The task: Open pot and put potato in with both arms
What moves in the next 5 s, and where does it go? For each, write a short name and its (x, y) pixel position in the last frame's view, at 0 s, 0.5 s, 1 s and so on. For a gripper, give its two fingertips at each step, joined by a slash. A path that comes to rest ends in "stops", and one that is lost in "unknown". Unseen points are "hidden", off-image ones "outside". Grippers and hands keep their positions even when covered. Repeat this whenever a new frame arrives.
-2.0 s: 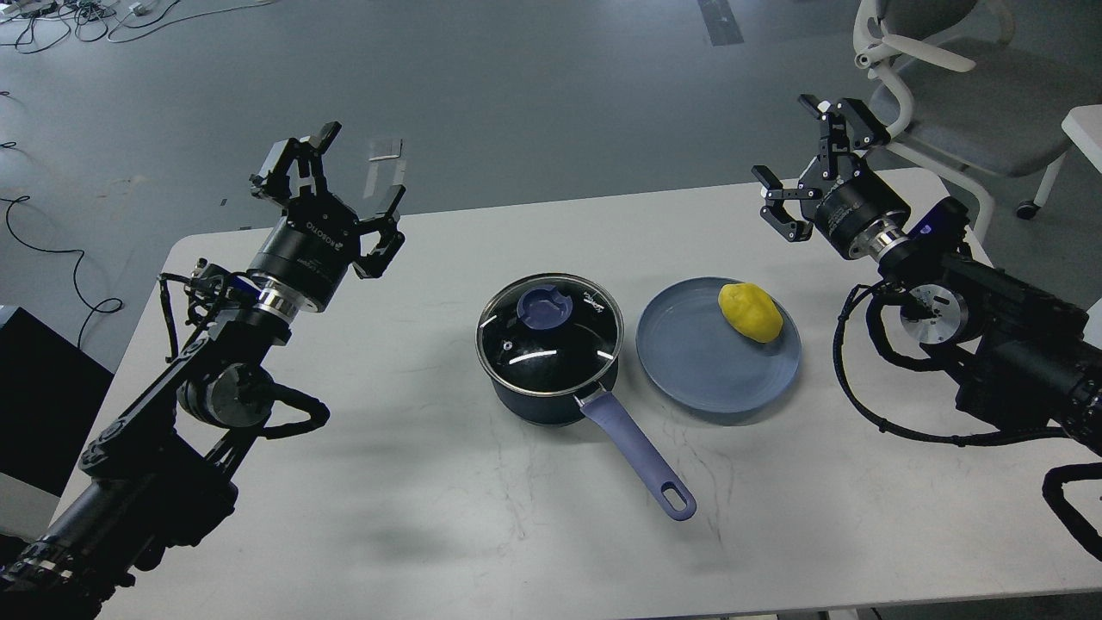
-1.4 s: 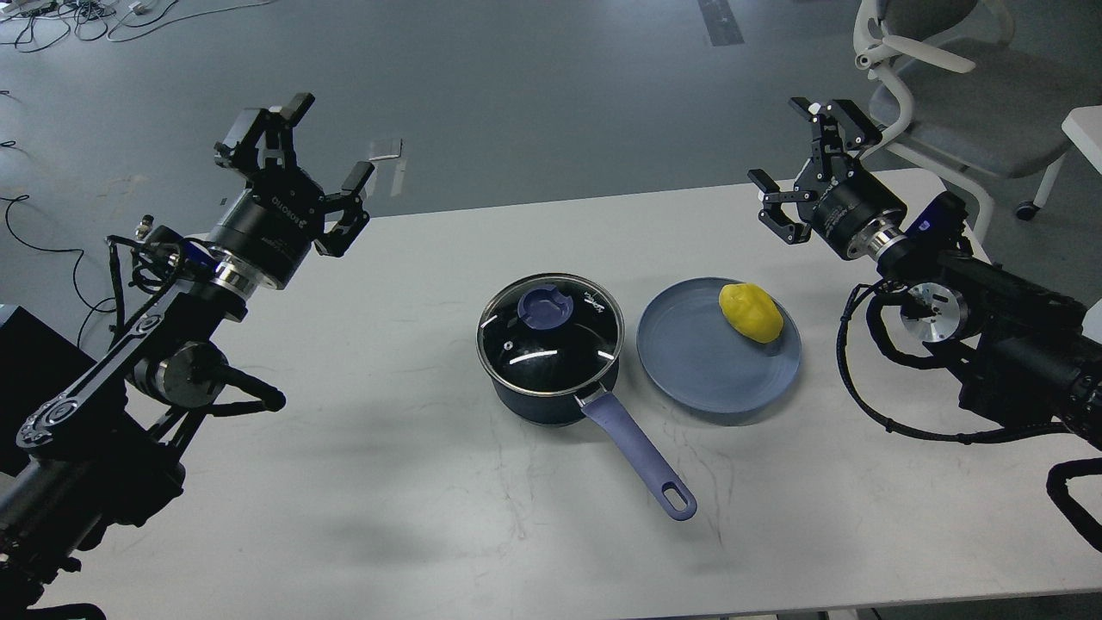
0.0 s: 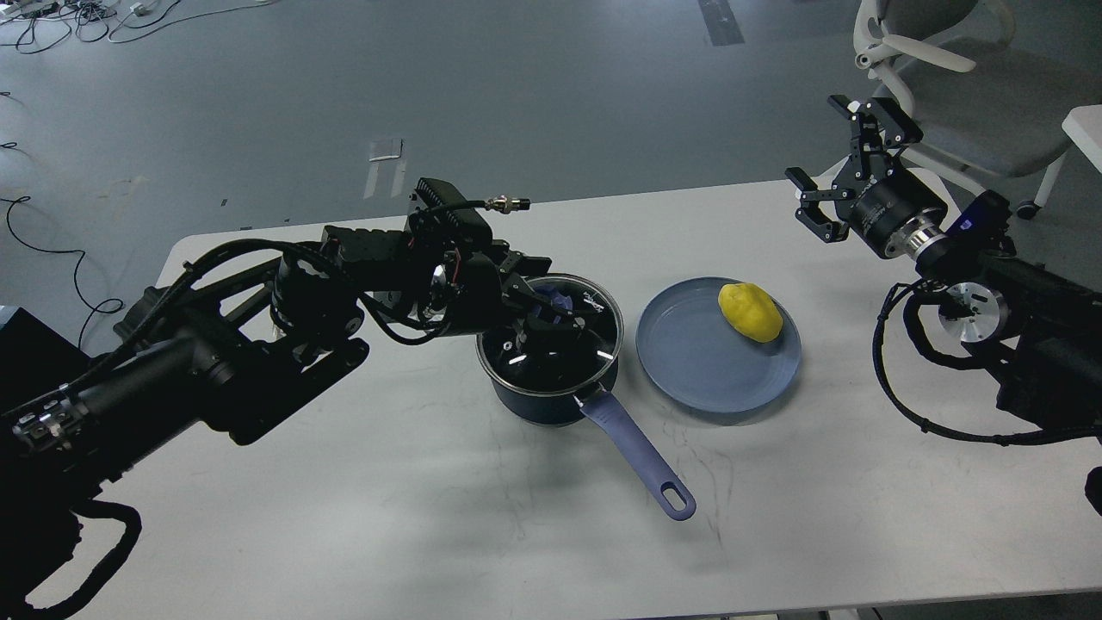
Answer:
glass lid with blue knob: (549, 334) (549, 334) (549, 334) (549, 334) (549, 334) (521, 296) (410, 320) (332, 380) (329, 400) (329, 408) (329, 409)
robot's left gripper: (599, 317)/(556, 269) (583, 332)/(539, 288) (586, 318)/(541, 277) (579, 320)/(534, 279) (571, 316)/(553, 300) (553, 288)/(553, 288) (372, 267)/(372, 267) (332, 362)/(332, 362) (340, 384)/(323, 376) (348, 397)/(300, 374) (337, 288)/(288, 276)
robot's right gripper: (838, 97)/(795, 163) (844, 97)/(801, 164) (844, 103)/(801, 169) (842, 104)/(800, 170) (843, 106)/(801, 172) (842, 107)/(801, 173) (842, 111)/(801, 176) (842, 115)/(802, 180) stops

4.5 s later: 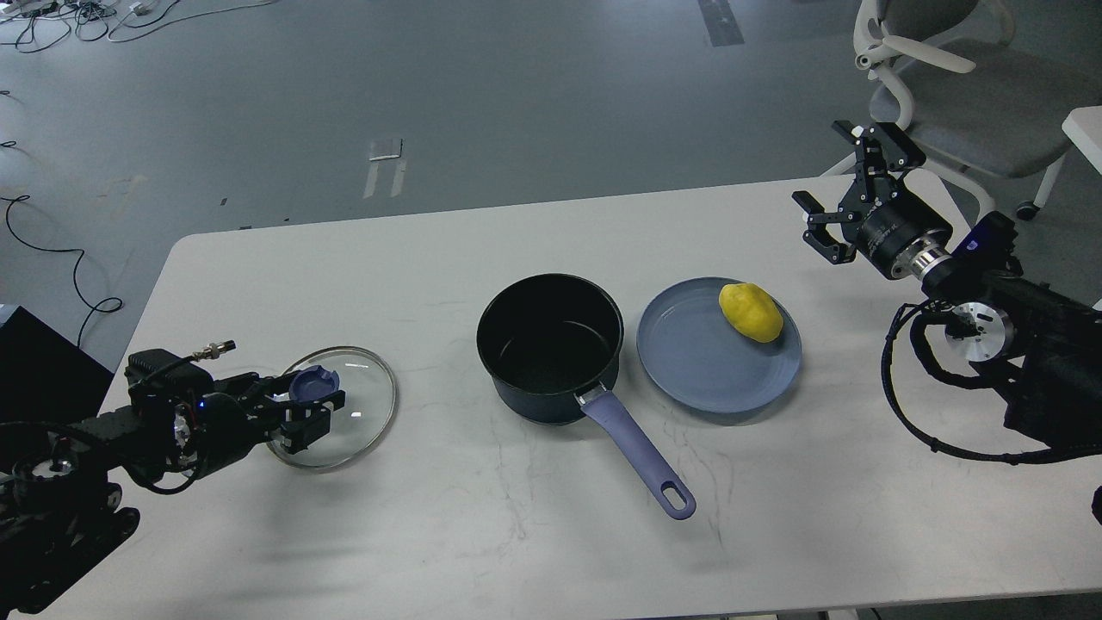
robot's left gripper: (348, 397)/(299, 374) (334, 258)/(288, 254) (196, 40)/(232, 111) (185, 6)/(239, 84) (208, 4)/(262, 83) (215, 20)/(267, 97) stops
robot's right gripper: (841, 123)/(801, 187) (842, 123)/(802, 188) (795, 80)/(780, 150) (726, 161)/(779, 171) (765, 291)/(817, 255) (737, 303)/(788, 269) (724, 314)/(774, 281) (725, 319)/(773, 287) (735, 325)/(781, 294) (745, 326)/(766, 312) (743, 320)/(763, 306)

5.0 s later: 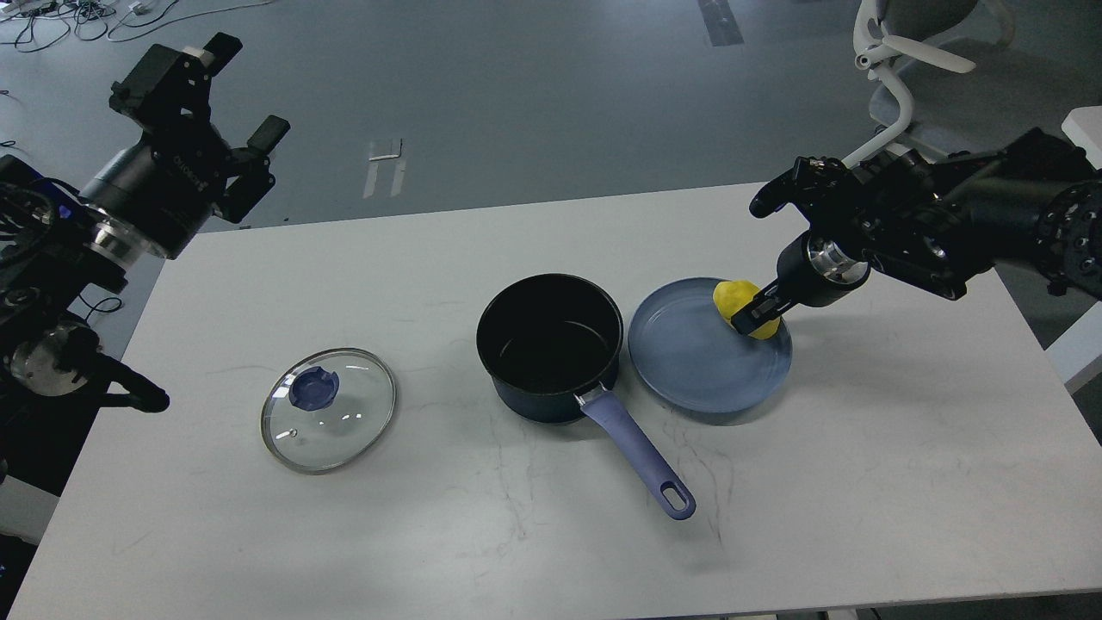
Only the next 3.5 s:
yellow potato: (746, 308) (651, 253) (587, 282) (587, 296) (569, 319) (534, 362) (528, 364) (524, 366)
robot's left gripper: (220, 27)/(272, 104) (214, 22)/(268, 99) (211, 17)/(266, 95) (212, 18)/(267, 95) (212, 22)/(267, 100) (213, 22)/(267, 100) (228, 39)/(281, 114) (240, 79)/(299, 146)
robot's right gripper: (742, 319)/(763, 305) (657, 265)/(677, 250) (584, 296)/(604, 279) (584, 306)/(606, 290) (567, 319)/(607, 294) (556, 309)/(604, 283) (538, 140)/(580, 174) (727, 60)/(699, 130)

